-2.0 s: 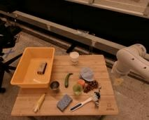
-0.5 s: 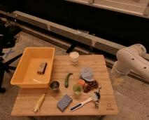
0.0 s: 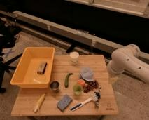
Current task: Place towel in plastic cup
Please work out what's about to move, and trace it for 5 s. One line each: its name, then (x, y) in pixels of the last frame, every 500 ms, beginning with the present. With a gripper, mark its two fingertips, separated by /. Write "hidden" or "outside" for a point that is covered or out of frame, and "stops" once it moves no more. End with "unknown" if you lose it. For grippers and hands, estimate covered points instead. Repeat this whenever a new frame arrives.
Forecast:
grey towel: (87, 74) (87, 74) (87, 74) (87, 74) (87, 74) (87, 74) (86, 75) (86, 73) (87, 76) (89, 84) (84, 85)
robot's right gripper: (109, 83)/(105, 69) (93, 79)/(87, 67) (87, 77)/(81, 66) (85, 80)/(79, 70) (85, 80)/(79, 70) (85, 80)/(80, 70) (85, 77)/(83, 74) (84, 74)/(84, 74) (86, 76)/(85, 75) (89, 85)/(88, 84) (84, 89)/(83, 88)

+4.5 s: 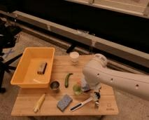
grey towel: (89, 84) (84, 85) (80, 85) (77, 86) (77, 86) (76, 87) (76, 87) (76, 88) (76, 87) (77, 85) (76, 85)
robot's right gripper: (89, 85)/(88, 84) (84, 89)/(83, 88) (80, 88)/(79, 88) (77, 88)/(77, 87) (76, 88)/(76, 87) (76, 89)/(75, 88) (75, 90)/(74, 89) (79, 93)/(71, 86) (81, 94)/(70, 83) (82, 93)/(70, 82) (81, 93)/(70, 82)

